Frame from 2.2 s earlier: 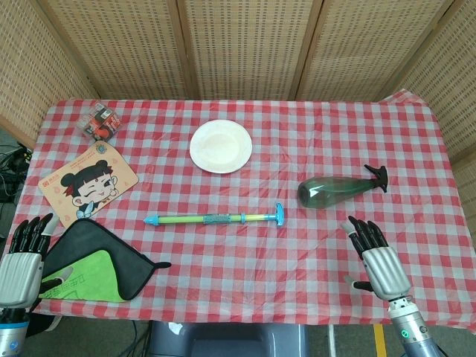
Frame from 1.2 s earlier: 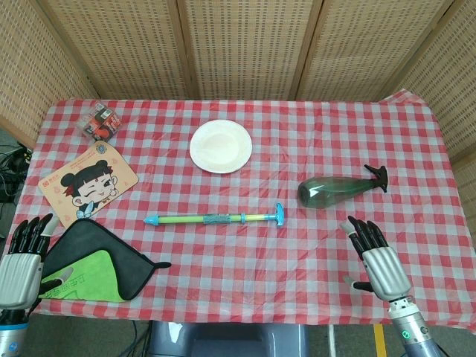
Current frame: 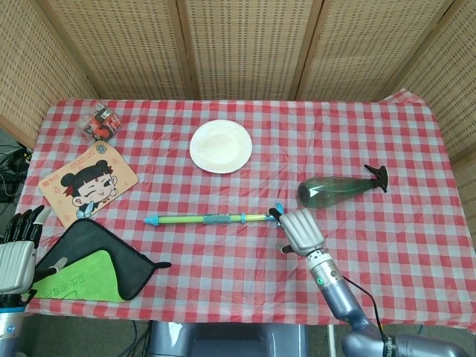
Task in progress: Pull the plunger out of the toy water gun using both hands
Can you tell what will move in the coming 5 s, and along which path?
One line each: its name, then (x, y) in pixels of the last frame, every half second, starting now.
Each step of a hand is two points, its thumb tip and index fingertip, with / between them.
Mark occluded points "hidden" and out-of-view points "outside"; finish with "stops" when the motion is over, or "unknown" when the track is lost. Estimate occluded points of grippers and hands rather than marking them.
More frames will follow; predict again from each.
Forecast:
green and blue toy water gun: (214, 219) (214, 219) (214, 219) (214, 219) (214, 220) (213, 236) (214, 230) (211, 213) (207, 199) (203, 188) (201, 185)
left robot hand: (65, 260)/(49, 209) (62, 257)/(44, 208) (59, 256)/(39, 205) (58, 256)/(38, 205) (59, 256)/(40, 205) (60, 257)/(41, 205) (63, 253)/(45, 201) (75, 233)/(61, 179) (92, 208)/(87, 161) (110, 200)/(113, 164) (127, 197)/(132, 167)
right robot hand: (277, 246)/(269, 213) (264, 232)/(257, 209) (264, 227)/(260, 209) (266, 225)/(263, 208) (269, 225)/(267, 212) (270, 224)/(268, 211) (274, 217)/(271, 205) (271, 206)/(270, 194) (268, 195)/(268, 182) (264, 187)/(264, 174) (263, 184)/(264, 171)

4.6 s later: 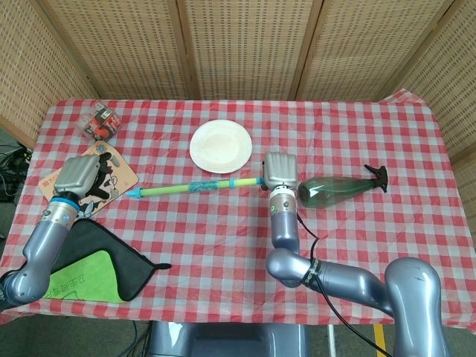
green and blue toy water gun: (202, 186) (201, 184) (200, 185) (200, 185) (205, 185) (213, 184) (216, 183) (219, 183) (225, 185) (241, 198) (246, 207)
left robot hand: (114, 199)/(118, 165) (131, 196)/(135, 168) (138, 199)/(145, 177) (139, 199)/(146, 182) (134, 202)/(141, 184) (119, 205)/(125, 186) (110, 204)/(115, 186) (107, 205)/(113, 186) (106, 206)/(111, 180) (108, 210)/(112, 157) (105, 218)/(106, 166)
right robot hand: (263, 185)/(263, 173) (263, 184)/(264, 171) (263, 185)/(264, 173) (263, 187)/(264, 173) (273, 185)/(274, 172) (306, 181)/(309, 167) (321, 181)/(324, 166) (329, 181)/(333, 166) (337, 183)/(342, 161) (343, 194)/(350, 143) (353, 203)/(356, 153)

